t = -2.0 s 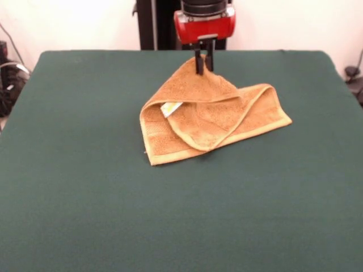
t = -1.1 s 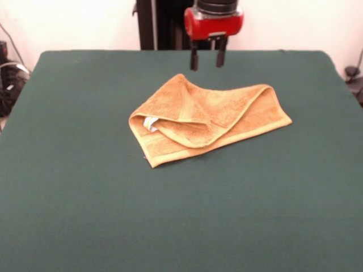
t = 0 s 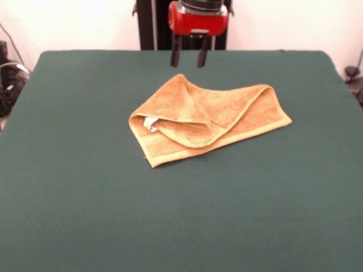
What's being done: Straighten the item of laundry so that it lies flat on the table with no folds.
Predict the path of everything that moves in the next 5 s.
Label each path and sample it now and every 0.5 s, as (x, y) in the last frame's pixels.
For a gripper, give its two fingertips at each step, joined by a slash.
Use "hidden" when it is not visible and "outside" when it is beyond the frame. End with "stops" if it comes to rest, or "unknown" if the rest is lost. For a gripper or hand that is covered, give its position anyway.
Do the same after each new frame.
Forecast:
gripper: (200, 67)/(181, 67) (202, 72)/(182, 71) (209, 85)/(189, 84) (210, 104)/(190, 102) (208, 117)/(188, 116) (207, 123)/(187, 121) (204, 130)/(184, 129) (204, 132)/(186, 130) (198, 132)/(198, 132) (198, 131)/(198, 131) (192, 119)/(192, 119)

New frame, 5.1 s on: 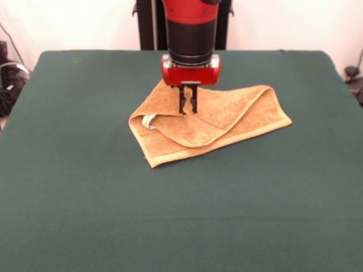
orange towel: (201, 118) (201, 117) (201, 117) (200, 116) (199, 115) (197, 114) (195, 113) (189, 110) (182, 108) stops
gripper: (191, 113)/(191, 113) (194, 112)/(193, 112) (192, 112)/(191, 112) (186, 105)/(186, 105) (179, 94)/(179, 94) (169, 85)/(169, 85) (165, 84)/(165, 84) (159, 78)/(158, 78) (151, 77)/(151, 77) (146, 83)/(146, 83) (148, 87)/(147, 87)

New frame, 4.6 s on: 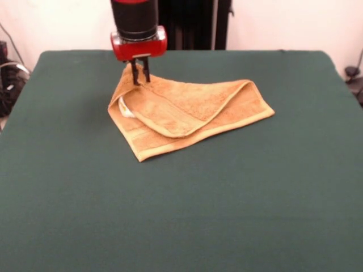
gripper: (146, 84)/(145, 84) (149, 86)/(149, 86) (159, 85)/(159, 85) (172, 81)/(156, 87) (176, 81)/(160, 87) (201, 79)/(184, 86) (224, 81)/(207, 88) (217, 92)/(198, 96) (197, 103)/(176, 105) (184, 111)/(161, 113) (179, 126)/(155, 127)

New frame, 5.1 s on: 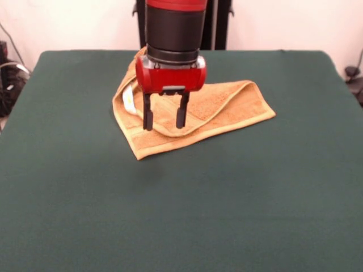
gripper: (179, 128)/(155, 129) (178, 127)/(155, 129) (171, 120)/(149, 122) (177, 126)/(156, 128) (181, 129)/(161, 132) (182, 131)/(162, 133) (182, 133)/(163, 135) (182, 134)/(163, 136) (181, 136)/(165, 138) (176, 137)/(174, 137) (176, 137)/(174, 137)

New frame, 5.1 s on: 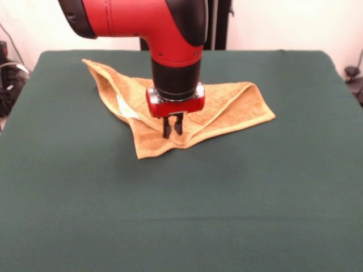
gripper: (176, 137)/(174, 137) (179, 138)/(166, 139) (182, 137)/(162, 140) (182, 137)/(162, 140) (182, 137)/(162, 140) (182, 137)/(162, 140) (182, 137)/(162, 139) (175, 138)/(175, 138) (175, 138)/(175, 138) (174, 134)/(173, 134) (172, 123)/(172, 123)

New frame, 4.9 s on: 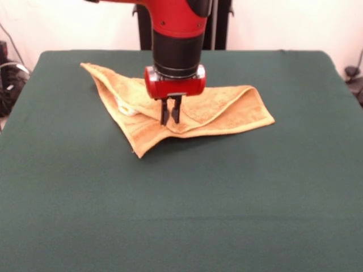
orange towel: (172, 108) (172, 114) stops
gripper: (172, 124)/(172, 124) (182, 127)/(165, 128) (187, 131)/(166, 133) (188, 132)/(167, 134) (195, 139)/(175, 141) (185, 145)/(185, 145) (185, 145)/(185, 145) (184, 134)/(184, 134) (188, 122)/(188, 122) (188, 115)/(188, 115) (181, 108)/(181, 108)

